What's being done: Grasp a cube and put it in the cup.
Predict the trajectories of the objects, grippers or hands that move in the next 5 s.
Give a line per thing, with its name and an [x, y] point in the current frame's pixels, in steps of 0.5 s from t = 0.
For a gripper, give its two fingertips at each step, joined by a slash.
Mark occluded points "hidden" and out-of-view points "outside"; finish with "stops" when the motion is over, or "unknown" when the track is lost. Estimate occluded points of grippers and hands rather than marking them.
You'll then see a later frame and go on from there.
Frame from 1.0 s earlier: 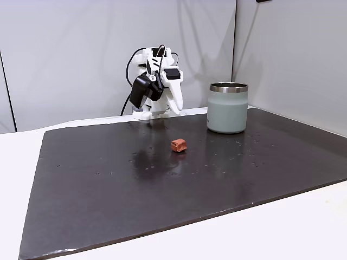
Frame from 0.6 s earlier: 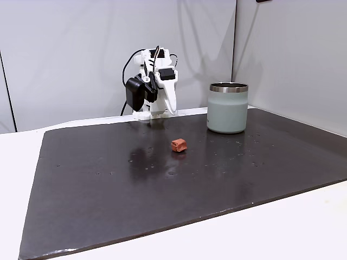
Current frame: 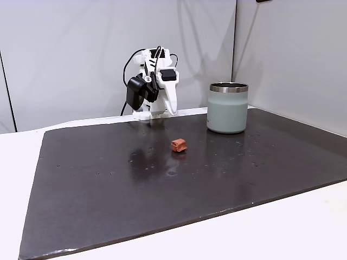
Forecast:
small red cube: [179, 145] [179, 145] [179, 145] [179, 145] [179, 145] [179, 145] [178, 145] [175, 144] [180, 106] [182, 69] [206, 70]
white robot gripper: [173, 114]/[175, 112] [177, 98]/[178, 95] [174, 113]/[176, 113] [173, 123]/[177, 123] [172, 128]/[182, 132] [172, 138]/[184, 144] [172, 144]/[182, 152] [172, 144]/[179, 150] [178, 106]/[184, 110] [179, 70]/[186, 71] [202, 72]/[212, 73]

